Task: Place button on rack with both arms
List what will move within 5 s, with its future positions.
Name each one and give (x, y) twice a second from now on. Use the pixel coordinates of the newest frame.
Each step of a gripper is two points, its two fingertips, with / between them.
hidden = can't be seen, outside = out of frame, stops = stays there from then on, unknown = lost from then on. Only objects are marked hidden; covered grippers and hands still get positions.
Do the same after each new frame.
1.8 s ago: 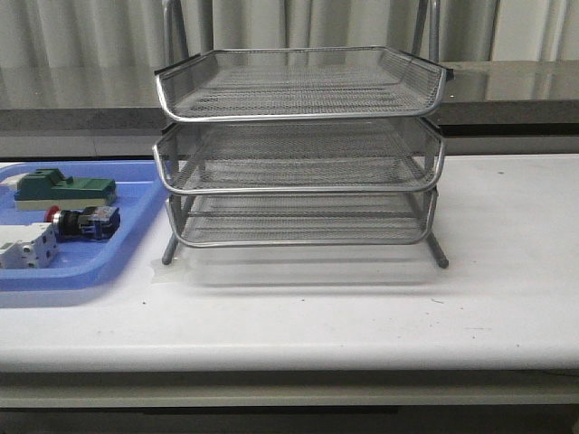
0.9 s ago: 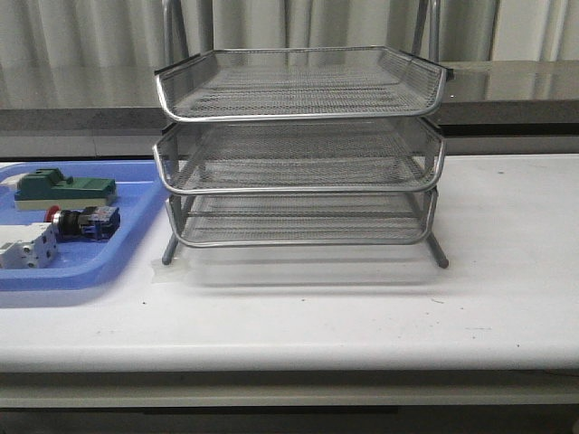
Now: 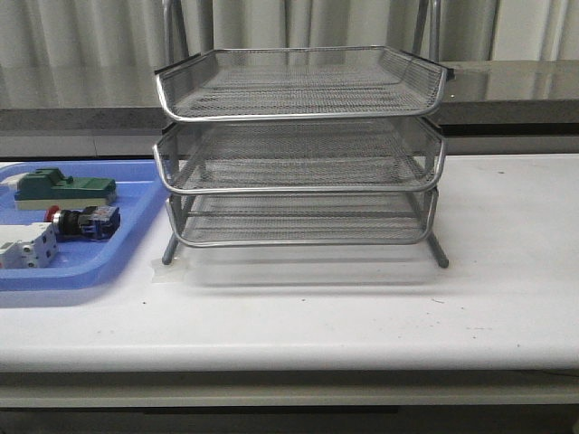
silver mesh rack tray: (299, 156) (299, 156) (299, 156) (299, 156) (299, 156) (298, 155) (298, 154) (299, 170) (302, 192) (306, 212) (306, 212)
robot's right gripper: outside outside (543, 52)/outside (464, 117)/(493, 152) (433, 143)/(459, 174) (426, 165)/(442, 183) (431, 172)/(439, 180) (445, 198)/(453, 207) (490, 249)/(500, 260) (497, 246)/(532, 281) (529, 133)/outside

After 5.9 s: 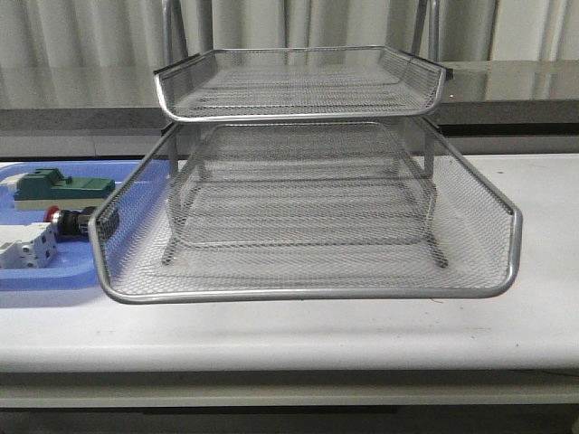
robot's left gripper: outside outside outside outside outside outside outside outside outside outside (40, 125)/(57, 151)

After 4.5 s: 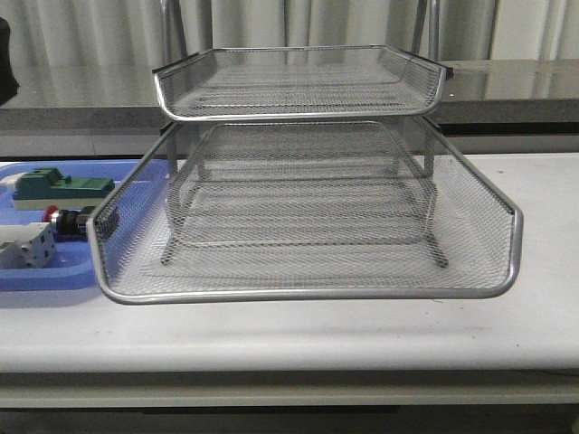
red-capped push button: (82, 222) (82, 222) (82, 222) (82, 222) (84, 220) (86, 215) (84, 167) (65, 94) (33, 27) (118, 14) (233, 78)
robot's left gripper: outside (40, 125)/(57, 151) (69, 184)/(75, 212) (81, 207)/(87, 237) (83, 223)/(88, 251) (89, 223)/(92, 238) (85, 172)/(88, 185) (69, 91)/(75, 103) (1, 32)/(6, 46) outside/(122, 5) (291, 109)/(293, 130)

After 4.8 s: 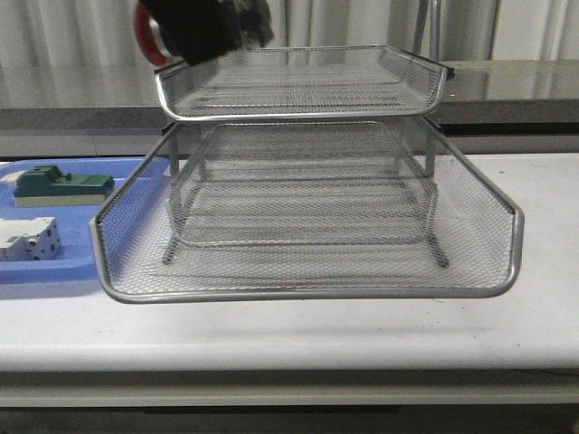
red-capped push button: (204, 25) (264, 134) (294, 192) (294, 197) stops
robot's left gripper: (222, 37)/(222, 54) (312, 164)/(316, 186) (314, 183)/(322, 220) (285, 115)/(305, 145) outside outside outside stops

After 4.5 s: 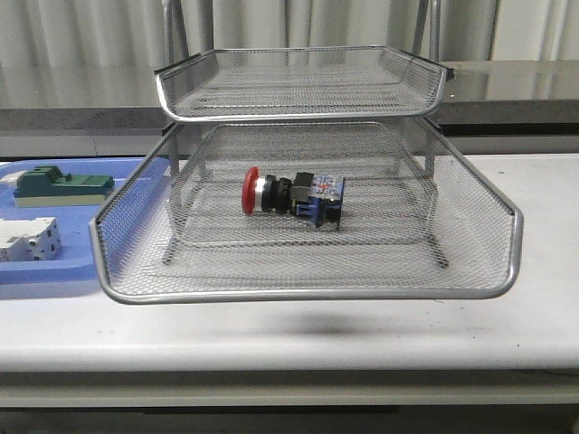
red-capped push button: (294, 197) (294, 197) (294, 197) (294, 197) (293, 196) (291, 192) (291, 157) (291, 144) stops
silver mesh rack tray: (306, 212) (306, 212) (306, 212) (306, 212) (304, 210) (302, 206) (300, 171) (299, 158) stops
robot's right gripper: outside outside outside (426, 224)/(426, 224) (337, 332)/(337, 332) (330, 366)/(330, 366) (342, 228)/(342, 228) (344, 209)/(344, 209) (516, 58)/(516, 58) outside outside

